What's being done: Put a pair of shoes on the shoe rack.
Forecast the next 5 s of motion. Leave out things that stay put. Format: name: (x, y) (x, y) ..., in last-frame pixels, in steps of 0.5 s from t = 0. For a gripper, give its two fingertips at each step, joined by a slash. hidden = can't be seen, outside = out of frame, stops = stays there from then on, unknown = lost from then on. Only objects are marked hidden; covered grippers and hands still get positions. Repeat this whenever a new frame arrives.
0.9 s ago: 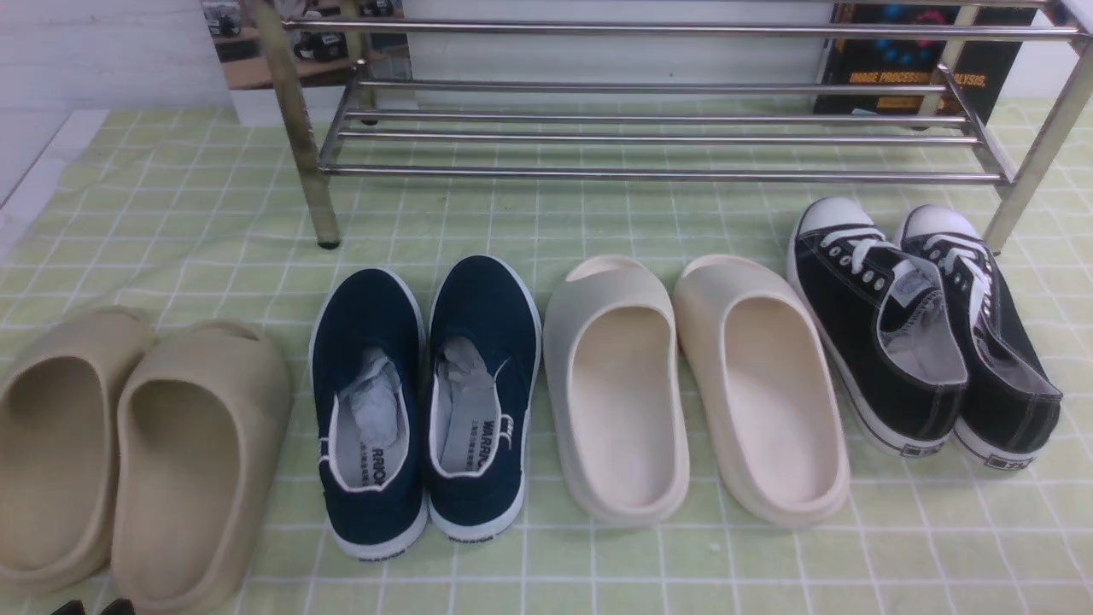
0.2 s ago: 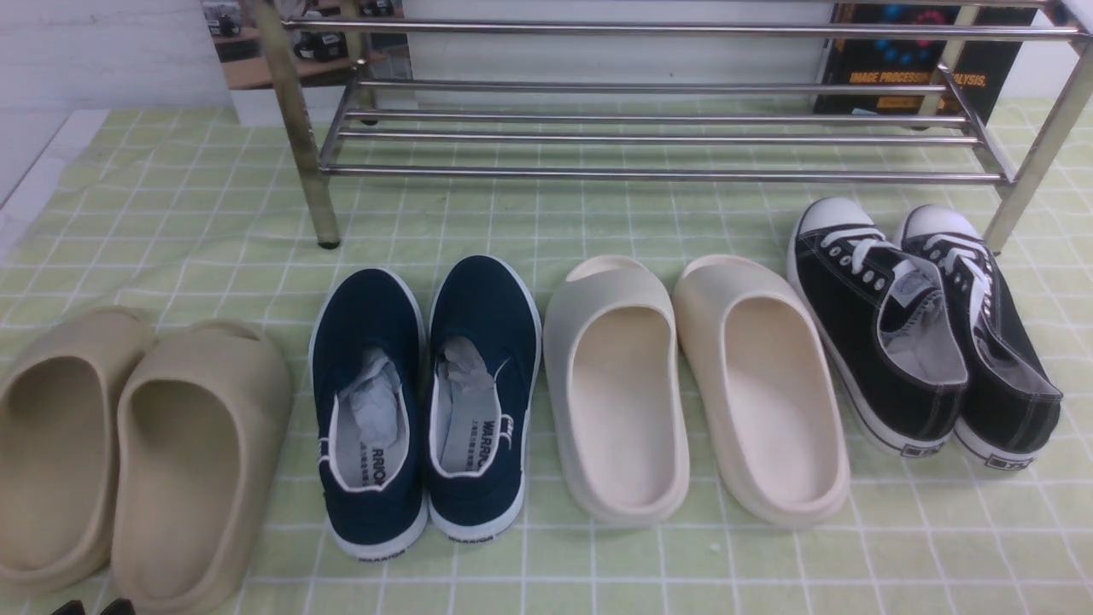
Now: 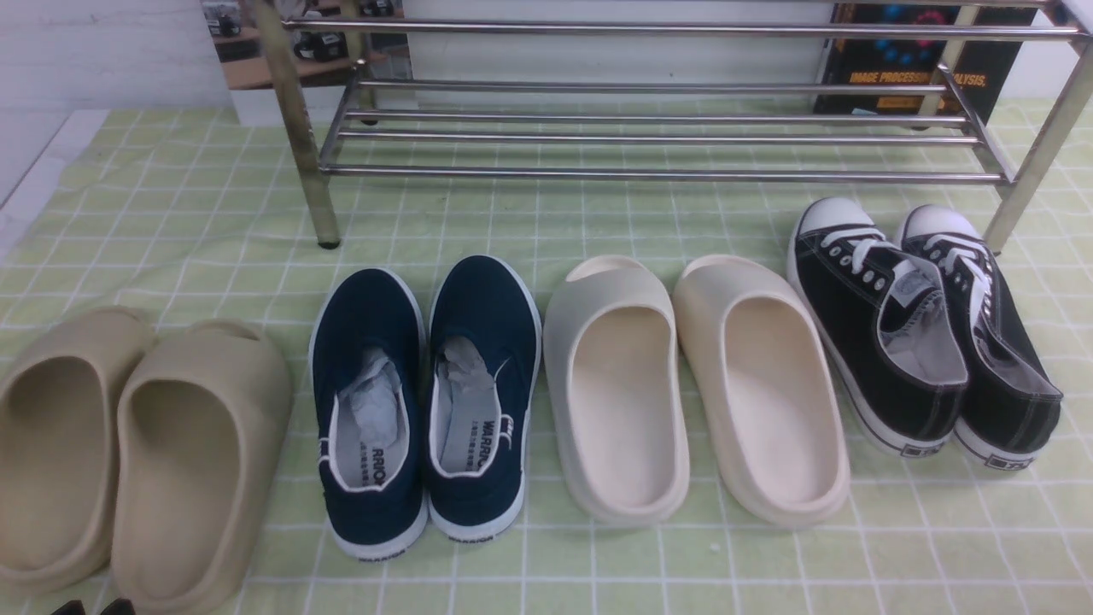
black lace-up sneaker: (876, 325) (876, 325) (876, 325) (876, 325) (876, 325) (876, 325) (876, 325) (874, 325) (885, 326) (849, 228) (811, 145)
robot's right gripper: outside outside outside outside outside (938, 368)/(1024, 359) (916, 347)/(976, 337) (855, 328)/(910, 325) (884, 325)/(895, 325) (901, 276)/(913, 277) (801, 149)/(810, 150)

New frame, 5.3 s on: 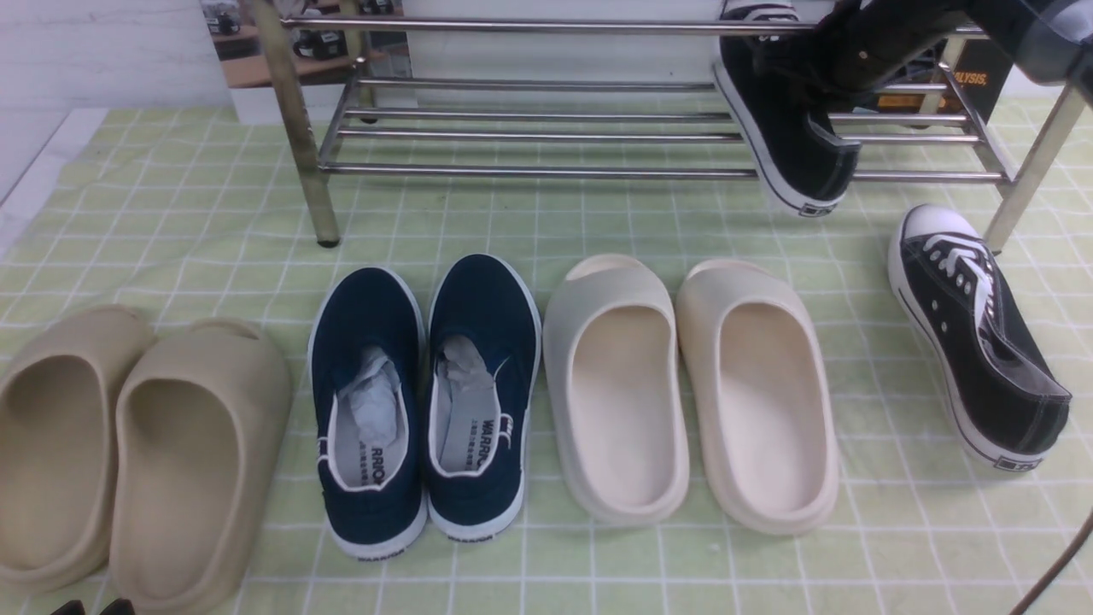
robot's right gripper: (787, 104)/(796, 105) (772, 97)/(825, 99) outside outside outside outside outside outside stops

